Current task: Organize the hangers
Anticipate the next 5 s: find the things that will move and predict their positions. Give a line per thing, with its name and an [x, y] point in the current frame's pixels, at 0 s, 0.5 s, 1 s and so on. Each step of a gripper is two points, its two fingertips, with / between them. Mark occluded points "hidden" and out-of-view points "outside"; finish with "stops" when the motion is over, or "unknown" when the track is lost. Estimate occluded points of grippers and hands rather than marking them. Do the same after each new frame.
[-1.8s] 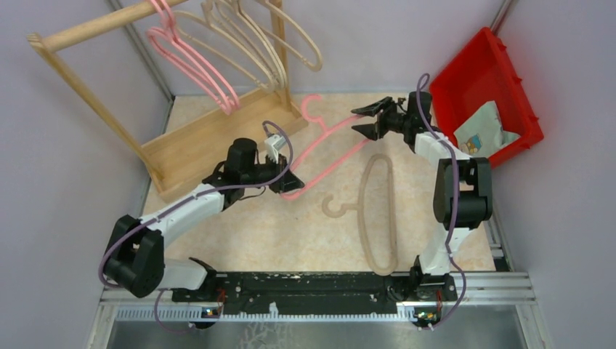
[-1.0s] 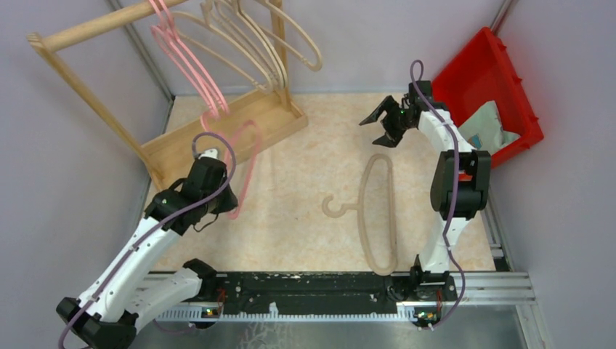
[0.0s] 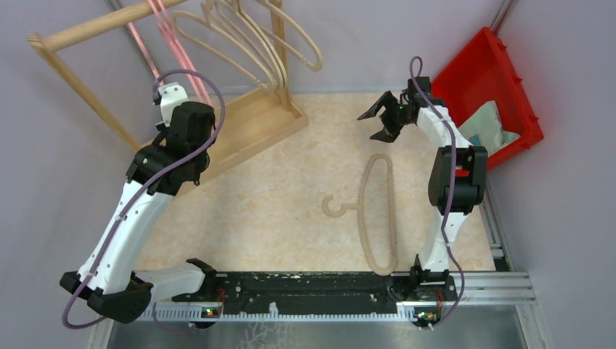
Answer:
pink hanger: [156, 76] [154, 69] [152, 65] [149, 62] [151, 63] [153, 65] stops
beige hanger: [371, 211] [371, 211] [371, 211] [371, 211] [371, 211] [371, 211] [371, 211] [370, 210] [357, 188] [342, 156] [338, 146]
robot's left gripper: [184, 135]/[185, 135] [169, 108]/[170, 107] [173, 113]/[174, 112] [178, 117]/[182, 115] [180, 134]/[203, 127] [200, 143]/[223, 140] [222, 168]/[241, 167] [231, 179]/[248, 178] [276, 181]/[291, 188] [303, 172]/[319, 183] [307, 165]/[323, 178]
robot's right gripper: [359, 120]/[371, 137] [358, 118]/[369, 135] [358, 118]/[369, 135] [357, 125]/[368, 143] [361, 137]/[380, 154] [354, 154]/[378, 160] [361, 165]/[384, 169] [372, 166]/[373, 166] [366, 135]/[367, 136] [359, 103]/[359, 104] [359, 94]/[359, 95]

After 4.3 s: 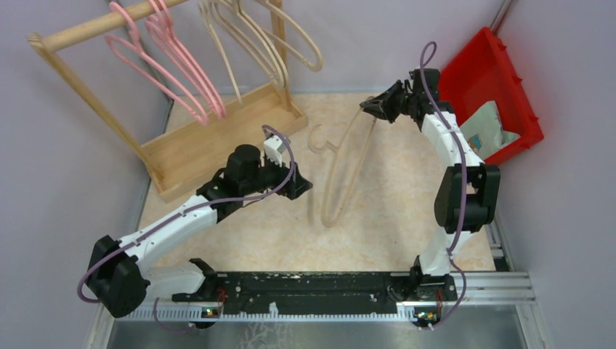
beige hanger: [344, 160] [340, 150] [336, 143] [331, 136] [328, 136] [304, 142] [273, 140] [256, 136] [257, 132] [251, 117] [240, 99]
robot's left gripper: [296, 175]/[312, 185] [307, 166]/[323, 178] [302, 162]/[319, 176] [309, 170]/[324, 183] [312, 176]/[313, 177] [287, 184]/[287, 184] [260, 182]/[261, 183] [255, 172]/[255, 172] [258, 179]/[258, 179] [260, 153]/[260, 153] [250, 135]/[250, 135]
robot's right gripper: [362, 107]/[363, 108] [359, 95]/[359, 96] [359, 93]/[359, 94] [353, 82]/[353, 84] [353, 80]/[353, 84] [365, 100]/[373, 124] [367, 121]/[379, 143] [365, 126]/[378, 147] stops

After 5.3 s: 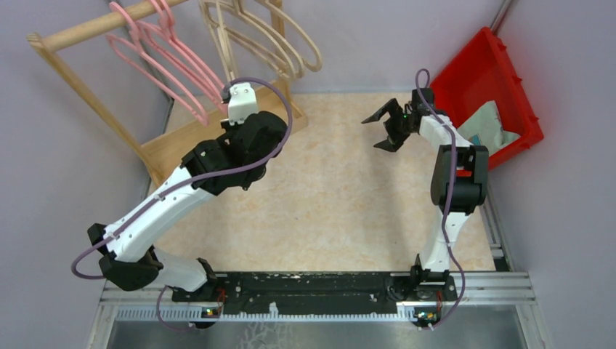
beige hanger: [234, 89] [239, 62] [240, 54] [227, 60] [184, 81] [188, 75] [171, 70] [169, 67] stops
robot's left gripper: [247, 129]/[247, 128] [246, 104]/[246, 104] [256, 93]/[256, 93] [242, 106]/[243, 106] [213, 133]/[213, 133] [221, 127]/[222, 127] [257, 104]/[257, 104] [235, 87]/[235, 86] [219, 75]/[220, 75] [214, 81]/[220, 80] [206, 102]/[236, 94]
robot's right gripper: [363, 123]/[374, 145] [362, 122]/[373, 144] [363, 122]/[374, 144] [363, 128]/[373, 150] [362, 129]/[373, 151] [362, 129]/[372, 151] [362, 130]/[371, 152] [361, 129]/[371, 152] [361, 129]/[371, 152] [362, 131]/[372, 153] [365, 138]/[381, 157]

